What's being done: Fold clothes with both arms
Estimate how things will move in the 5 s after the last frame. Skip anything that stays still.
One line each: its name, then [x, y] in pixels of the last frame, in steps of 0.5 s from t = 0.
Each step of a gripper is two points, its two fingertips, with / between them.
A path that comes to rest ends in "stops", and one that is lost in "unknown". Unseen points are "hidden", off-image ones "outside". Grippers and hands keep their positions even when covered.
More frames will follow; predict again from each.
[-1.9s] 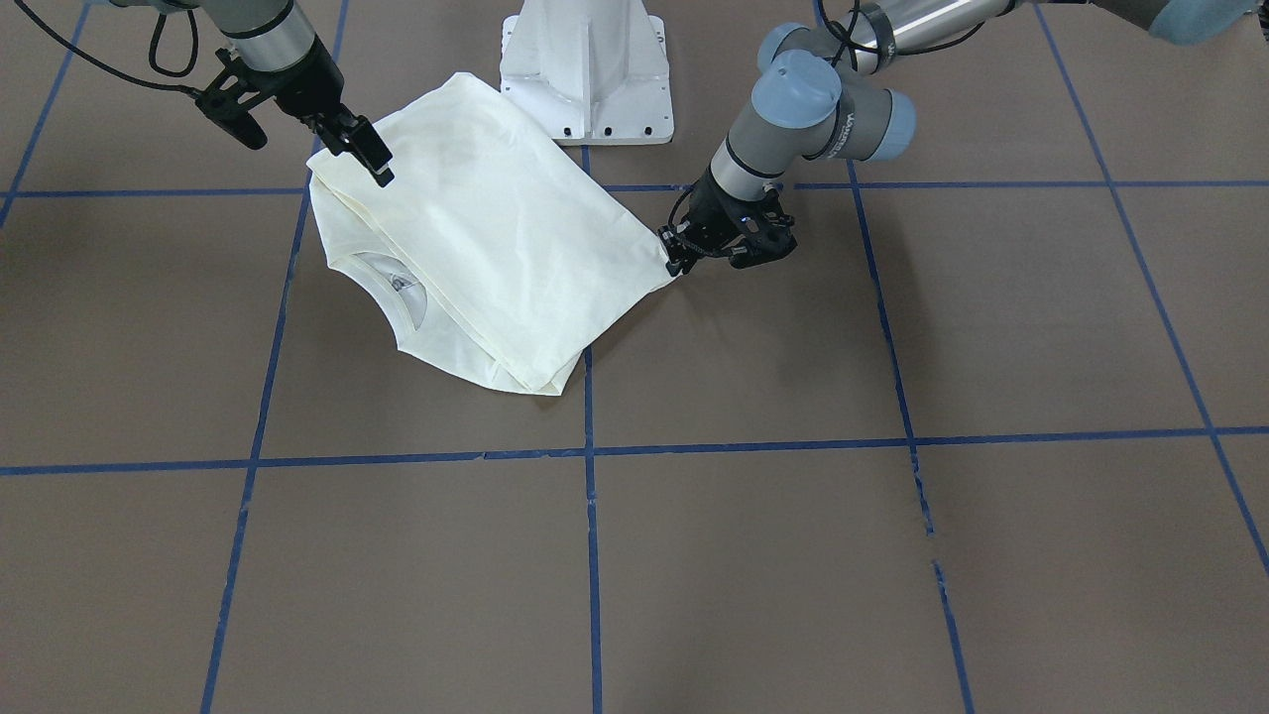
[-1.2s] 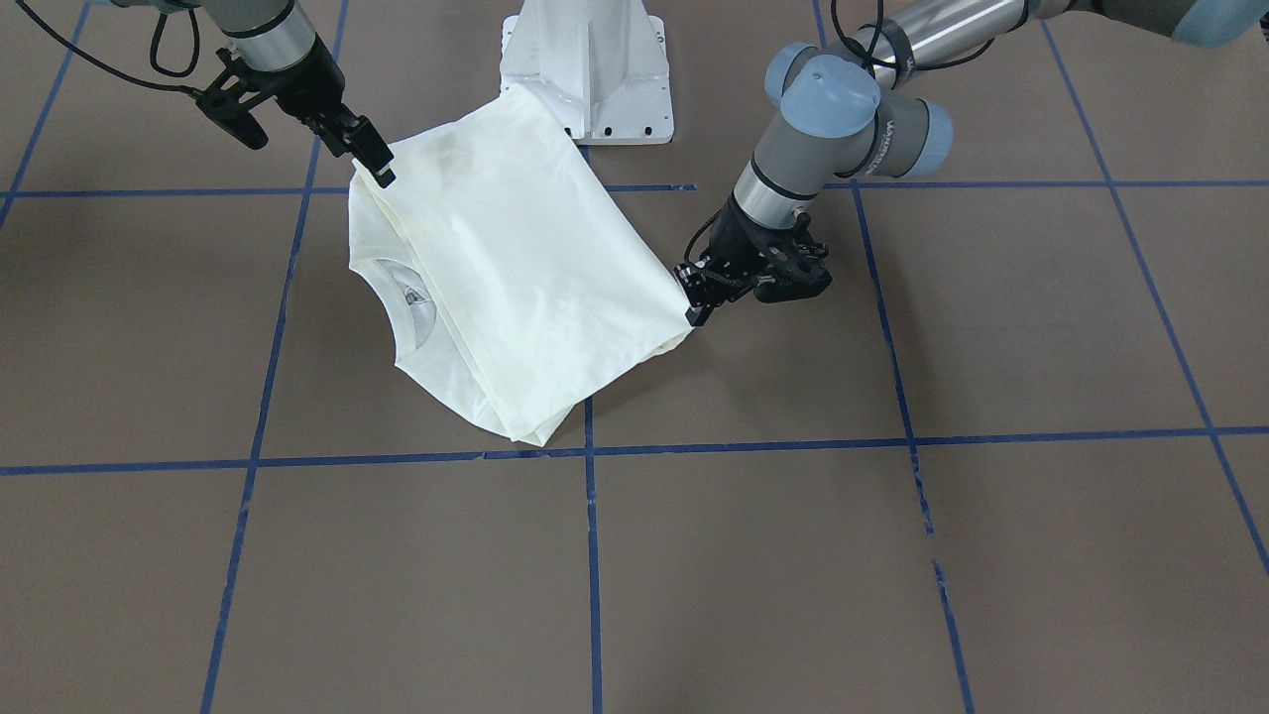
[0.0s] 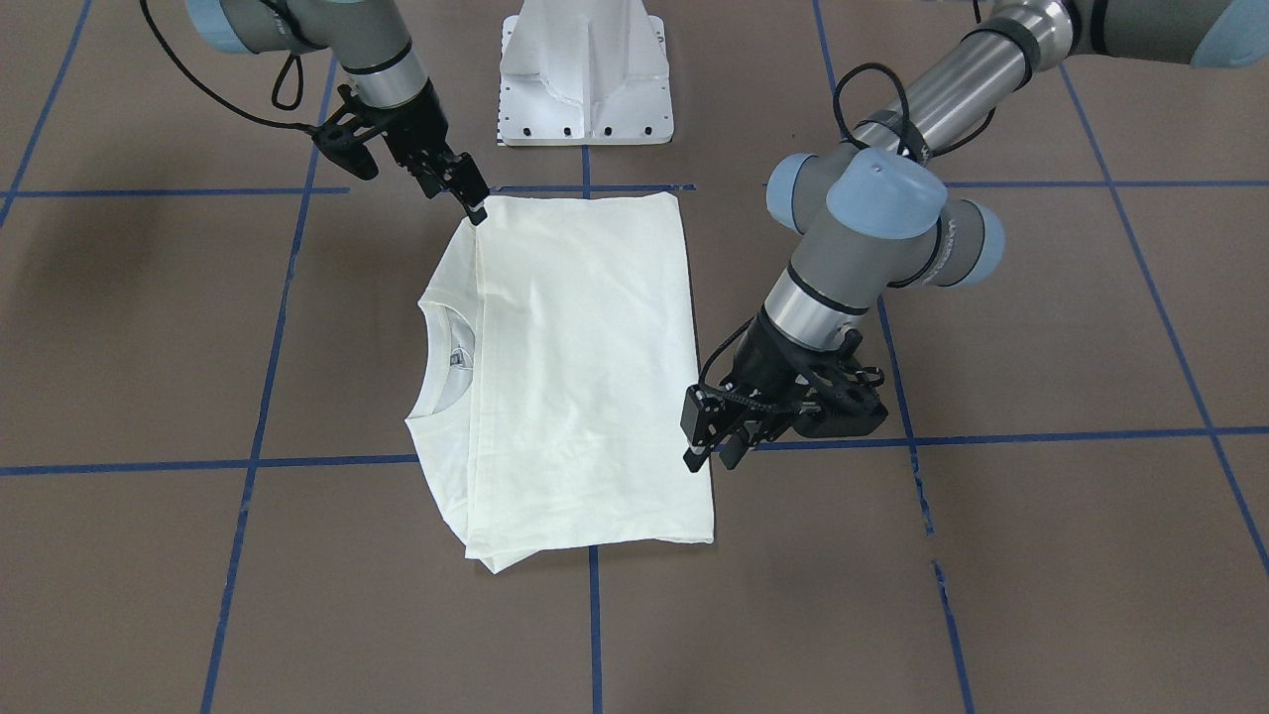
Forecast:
robot's left gripper: [723, 471]/[689, 474] [728, 426]/[693, 426] [730, 423]/[695, 424] [733, 423]/[698, 424] [733, 423]/[698, 424] [733, 423]/[698, 424] [726, 369]/[696, 371] [686, 238]/[656, 243] [677, 201]/[649, 210] [671, 195]/[649, 202] [668, 194]/[652, 199]
robot's right gripper: [478, 224]/[436, 199] [510, 226]/[469, 203] [499, 237]/[467, 218] [491, 238]/[460, 218] [490, 231]/[467, 217] [481, 221]/[481, 220] [481, 210]/[480, 210] [468, 203]/[468, 202] stops

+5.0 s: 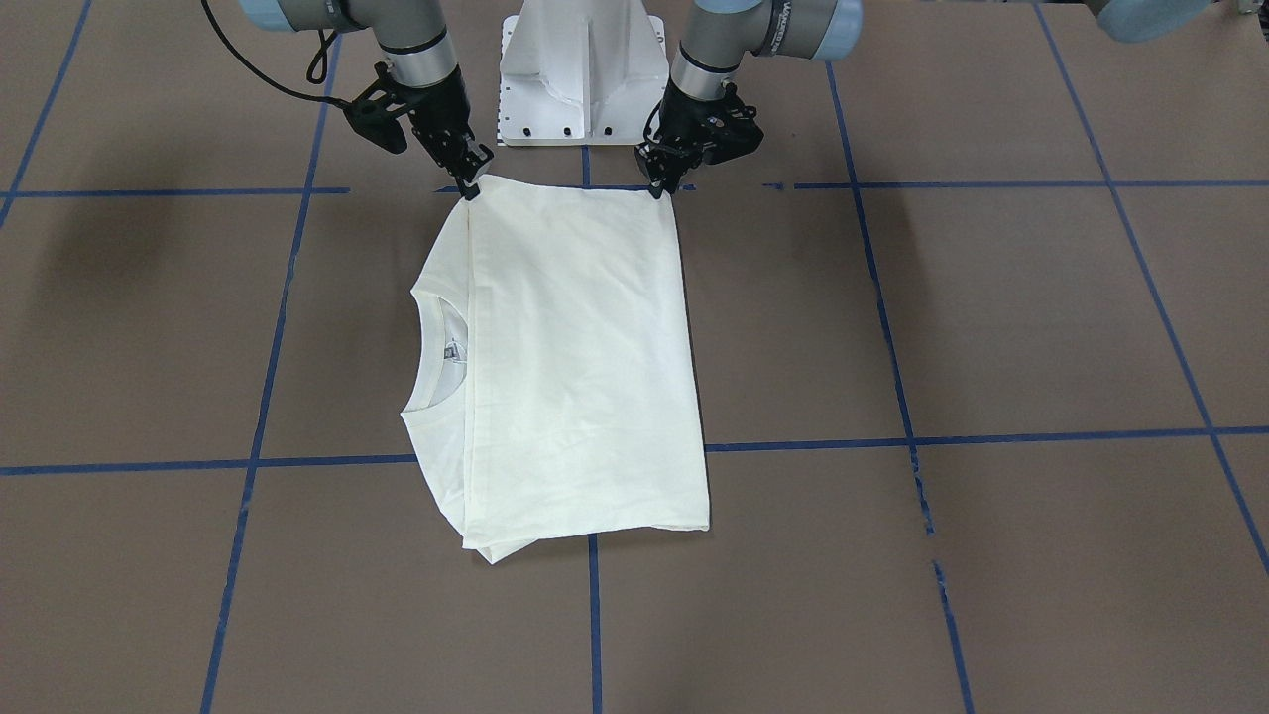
white T-shirt: [565, 365] [564, 357] [562, 347] [554, 317] [554, 328] [555, 342] [553, 363] [548, 387] [543, 411] [533, 439] [525, 459]
robot's left gripper: [668, 194]/[651, 199] [660, 196]/[659, 196] [640, 151]/[639, 151] [639, 116]/[638, 116] [651, 141]/[650, 141] [658, 180]/[657, 180] [662, 250]/[661, 251] [670, 303]/[669, 303] [670, 344]/[669, 344] [658, 368]/[657, 369] [639, 336]/[638, 336]
robot's right gripper: [473, 200]/[472, 199] [471, 200]/[470, 200] [465, 183]/[464, 183] [437, 161]/[437, 161] [444, 197]/[444, 196] [449, 224]/[448, 224] [450, 263]/[449, 263] [453, 312]/[452, 312] [457, 367]/[456, 366] [436, 399]/[435, 398] [426, 365]/[425, 364]

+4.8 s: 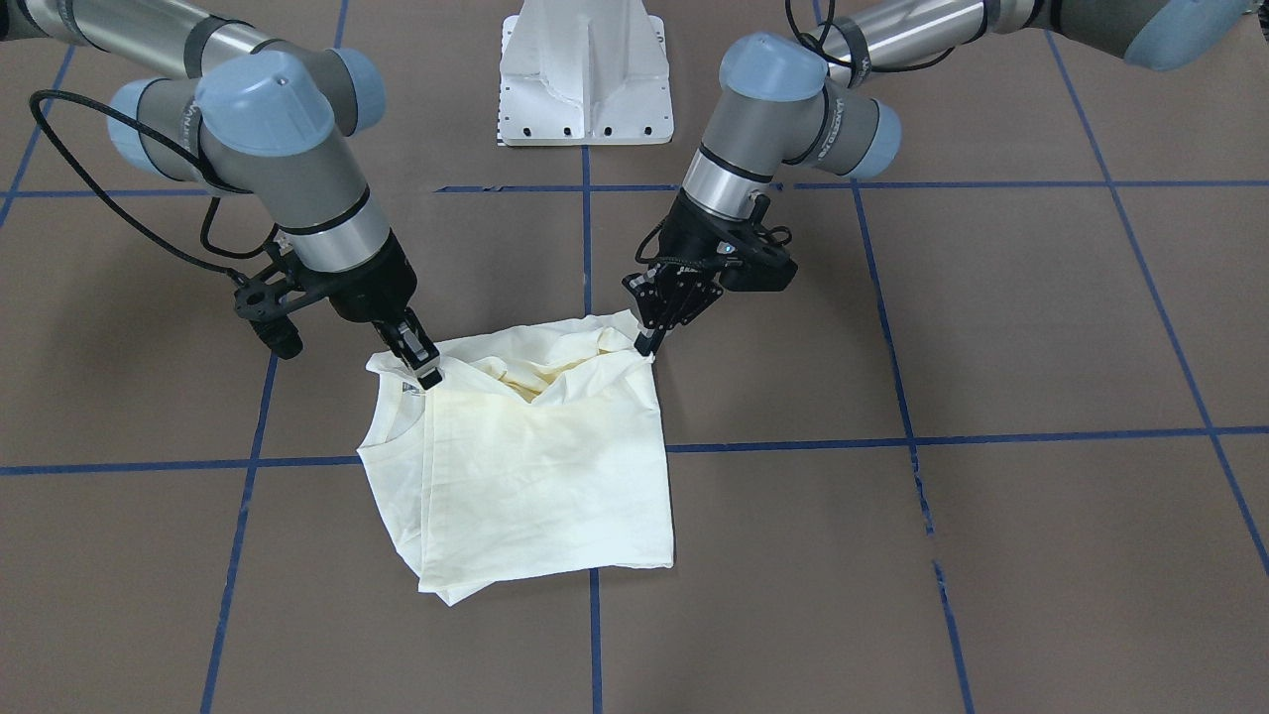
white T-shirt: [525, 458] [524, 462] [523, 466] [521, 470] [521, 477] [521, 484] [521, 491] stops
robot's left gripper: [644, 354]/[642, 354] [640, 322]/[639, 321] [643, 344]/[643, 344] [641, 388]/[640, 388] [642, 431]/[641, 431] [640, 472]/[639, 472] [648, 496]/[647, 496] [670, 517]/[648, 518] [687, 505]/[667, 506] [664, 470]/[664, 470] [643, 447]/[642, 447]
robot's right gripper: [432, 384]/[431, 383] [402, 357]/[401, 356] [382, 407]/[382, 406] [390, 446]/[389, 445] [399, 484]/[398, 483] [402, 508]/[401, 507] [399, 526]/[398, 525] stops

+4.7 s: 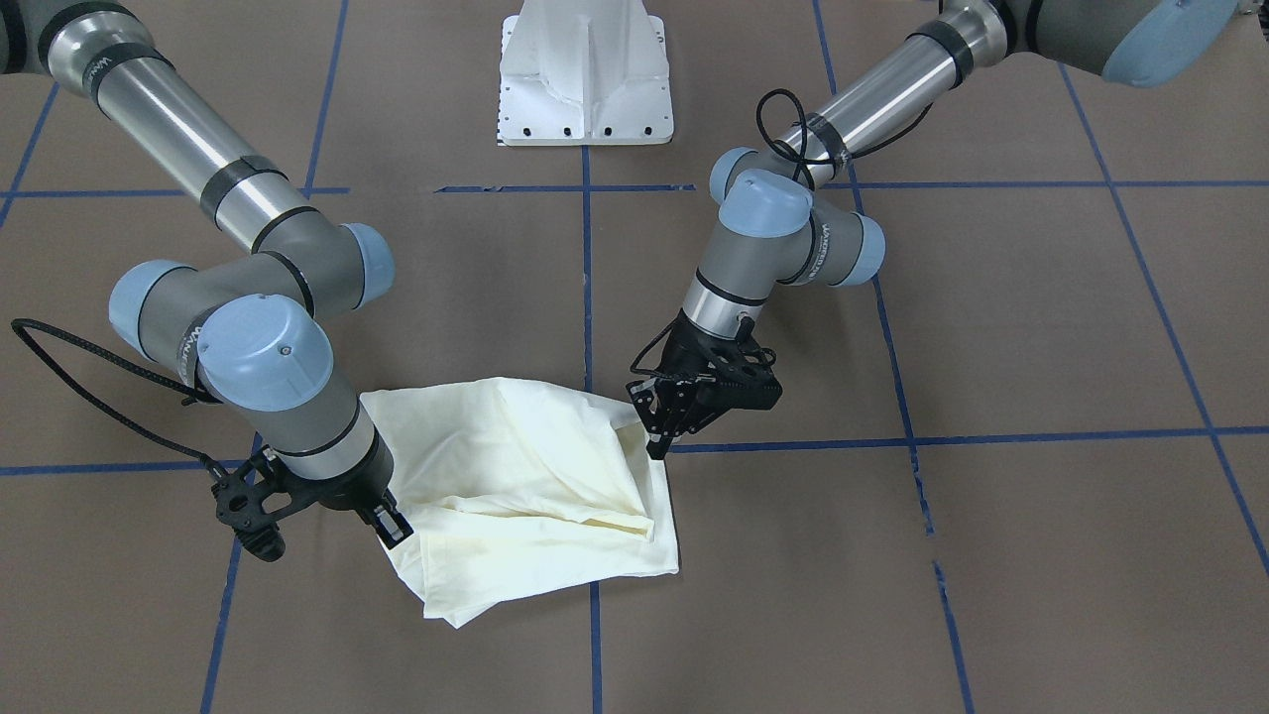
robot's left gripper: [654, 458]/[653, 458] [634, 440]/[633, 440] [632, 420]/[632, 420] [640, 396]/[639, 396] [637, 385]/[637, 385] [636, 376]/[632, 375] [651, 385]/[634, 379] [648, 384]/[631, 372] [641, 384]/[620, 366] [644, 393]/[622, 374] [638, 402]/[617, 384]

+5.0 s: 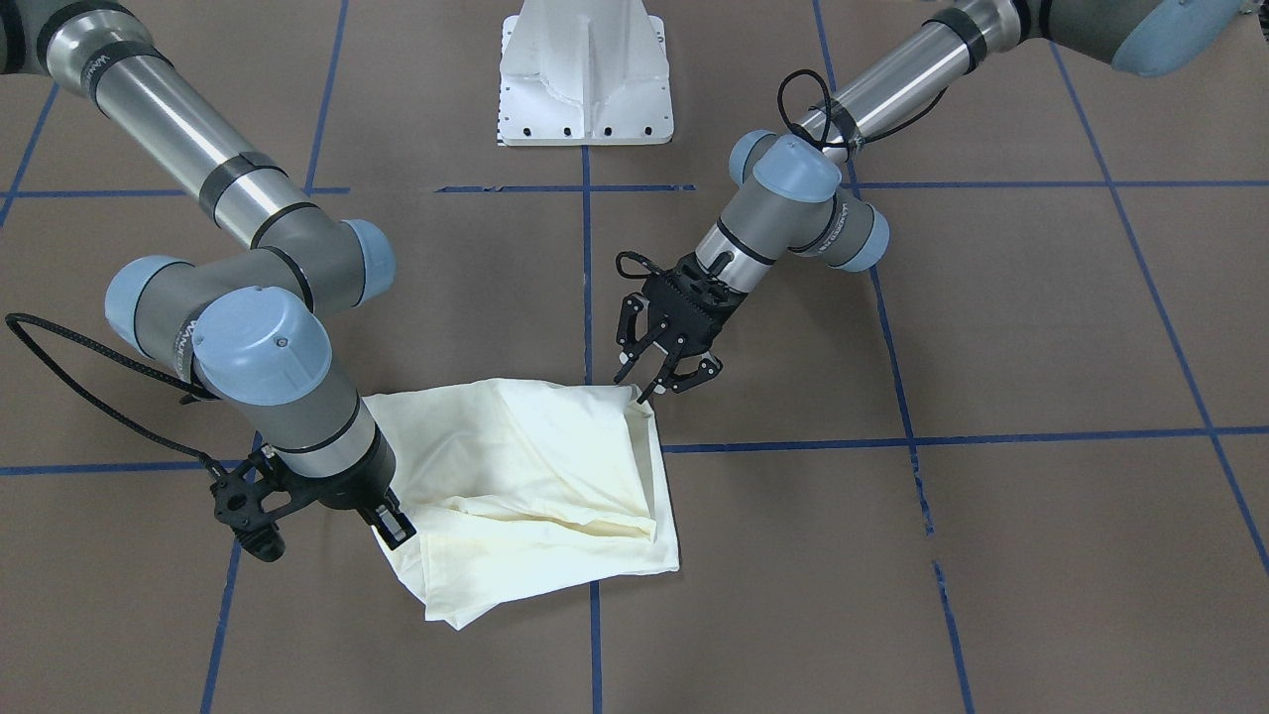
robot's left gripper: [638, 402]/[617, 384] [631, 397]/[626, 393] [639, 391]/[638, 390] [646, 379]/[646, 378] [635, 365]/[635, 364] [656, 359]/[628, 331] [696, 399]/[663, 373] [670, 466]/[638, 444] [669, 492]/[637, 471] [737, 525]/[705, 507] [937, 497]/[908, 484]
robot's right gripper: [398, 535]/[397, 534] [397, 535]/[396, 534] [392, 535]/[391, 534] [390, 536]/[389, 535] [397, 536]/[397, 535] [404, 536]/[403, 535] [407, 537]/[406, 535] [404, 537]/[404, 536] [411, 551]/[390, 524] [337, 585]/[280, 538] [103, 585]/[33, 555]

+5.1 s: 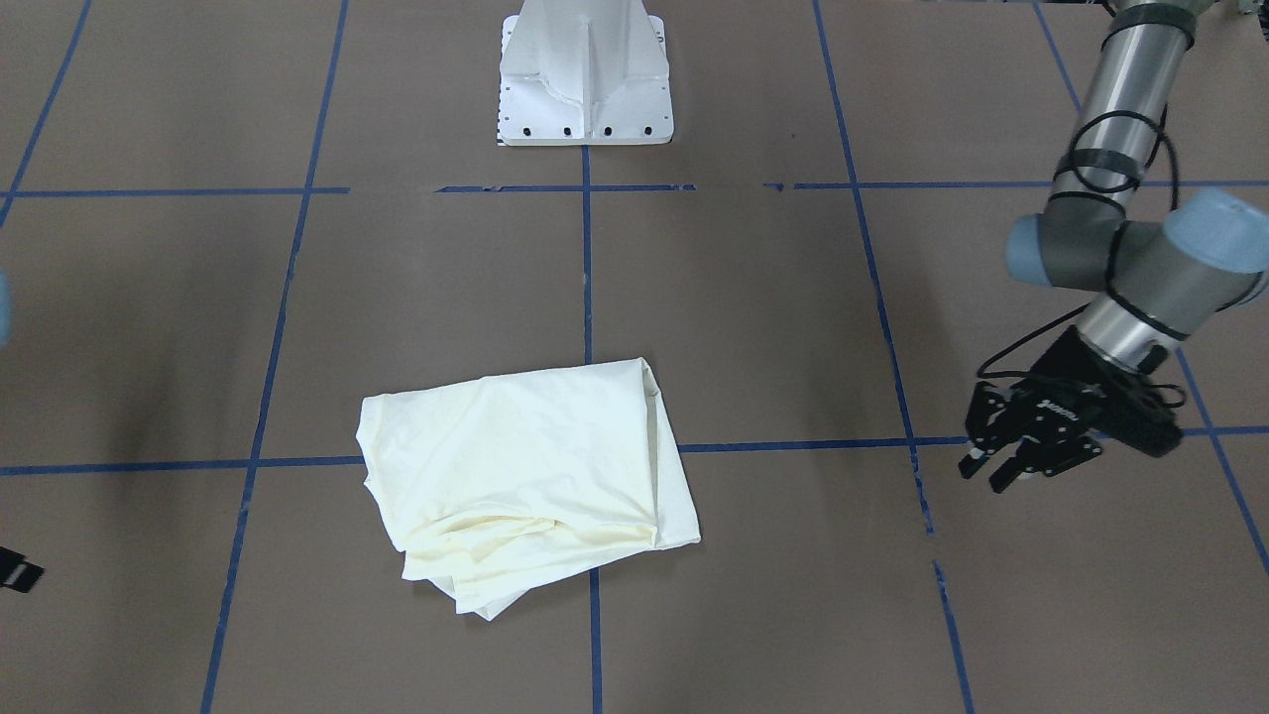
robot's left gripper: [987, 489]/[959, 475] [1251, 443]/[1211, 428] outside outside outside outside outside outside outside outside outside
robot's right gripper: [42, 580]/outside outside outside outside outside outside outside stops

